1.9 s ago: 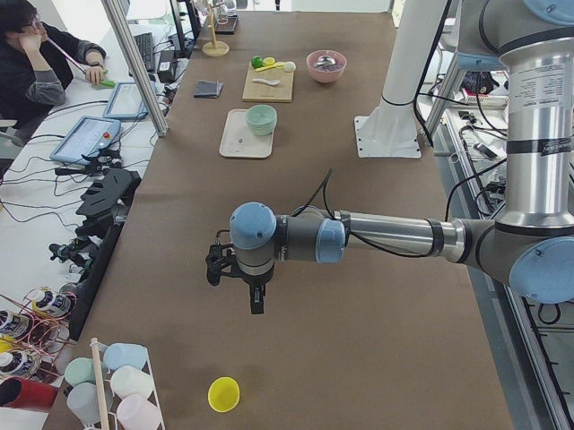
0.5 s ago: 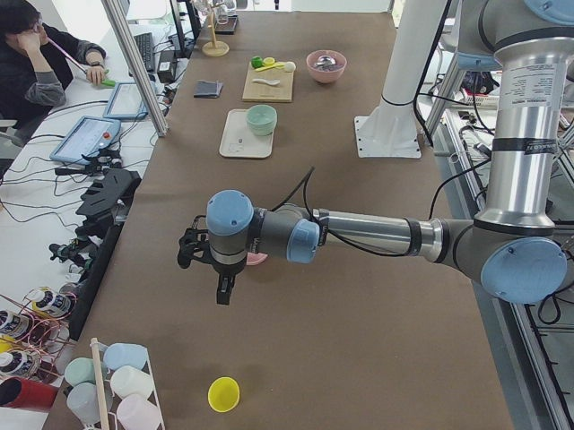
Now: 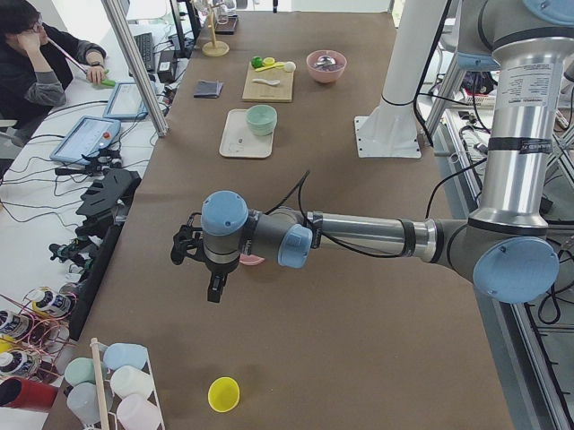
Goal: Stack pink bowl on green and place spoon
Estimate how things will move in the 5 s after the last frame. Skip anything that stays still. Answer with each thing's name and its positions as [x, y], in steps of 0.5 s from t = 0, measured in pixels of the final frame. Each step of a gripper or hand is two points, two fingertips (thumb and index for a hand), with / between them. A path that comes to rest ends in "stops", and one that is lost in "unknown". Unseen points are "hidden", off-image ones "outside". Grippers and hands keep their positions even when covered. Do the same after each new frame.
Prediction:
small pink bowl: [252, 252] hidden hidden hidden hidden hidden hidden hidden hidden [262, 104] [263, 106]
hand on the left: [38, 32]/[40, 25] [36, 33]/[39, 26] [35, 33]/[38, 26] [33, 33]/[34, 28] [27, 34]/[23, 30] [22, 35]/[13, 33] stops
robot's left gripper: [217, 295]/[226, 263] [219, 285]/[230, 257] [231, 283]/[240, 257] [240, 280]/[247, 255] [245, 273]/[249, 259] [247, 266]/[248, 261] [240, 252]/[241, 252] [232, 199]/[232, 198] [253, 139]/[253, 138] [267, 114]/[267, 114] [268, 115]/[268, 115]
robot's right gripper: [275, 14]/[275, 6] [276, 24]/[274, 17] [274, 35]/[274, 27] stops

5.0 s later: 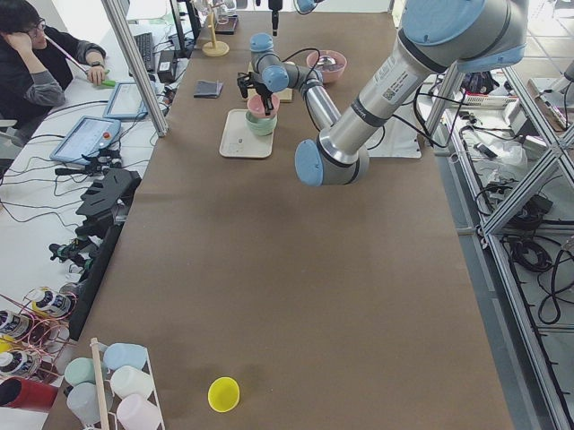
robot's left gripper: [268, 116]/[268, 115] [267, 119]/[267, 119] [266, 122]/[265, 121] [265, 123]/[264, 123] [265, 124]/[265, 123] [265, 123]/[265, 123] [262, 125]/[261, 121] [263, 123]/[260, 108] [256, 148]/[257, 130] [235, 211]/[244, 190] [227, 266]/[241, 242]
robot's right gripper: [275, 37]/[275, 29] [275, 37]/[275, 29] [275, 37]/[275, 29] [275, 37]/[275, 29] [275, 37]/[275, 29] [275, 37]/[275, 29] [275, 37]/[275, 29] [273, 37]/[274, 29] [268, 43]/[269, 35] [265, 61]/[269, 53] [266, 75]/[271, 66]

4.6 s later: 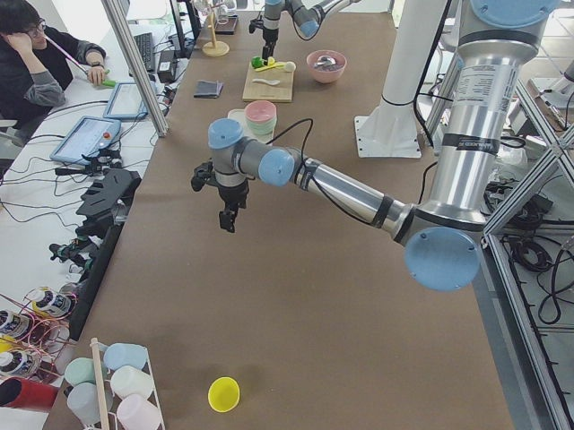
white spoon: [267, 82] [267, 82] [267, 82] [267, 82] [267, 81] [261, 80] [254, 80] [248, 88] [246, 97] [249, 103] [253, 109]
robot's left gripper: [232, 229]/[242, 207] [228, 269]/[242, 244] [229, 271]/[242, 246] [229, 271]/[242, 246] [229, 272]/[242, 246] [229, 272]/[242, 247] [230, 276]/[243, 251] [226, 297]/[241, 270] [225, 303]/[241, 275] stops
robot's right gripper: [265, 65]/[270, 57] [266, 77]/[271, 68] [263, 84]/[267, 75] [262, 84]/[265, 79] [263, 82]/[264, 82] [259, 82]/[259, 81] [251, 82]/[251, 81] [242, 87]/[243, 86] [243, 100]/[244, 100] [250, 109]/[251, 108] [249, 111]/[253, 108]

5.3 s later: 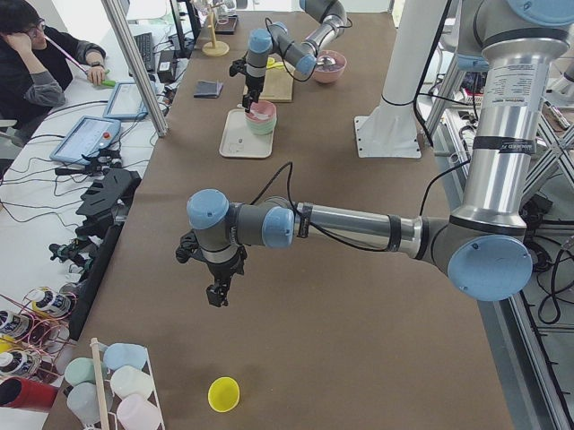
robot's left gripper: [225, 303]/[240, 275] [226, 304]/[239, 275] [240, 304]/[249, 273] [243, 301]/[250, 269] [246, 310]/[253, 277] [246, 308]/[254, 275] [248, 302]/[256, 270] stops
robot's right gripper: [246, 112]/[253, 104] [238, 99]/[245, 87] [234, 64]/[238, 54] [244, 30]/[245, 21] [268, 15]/[268, 6] [288, 11]/[289, 3] stops

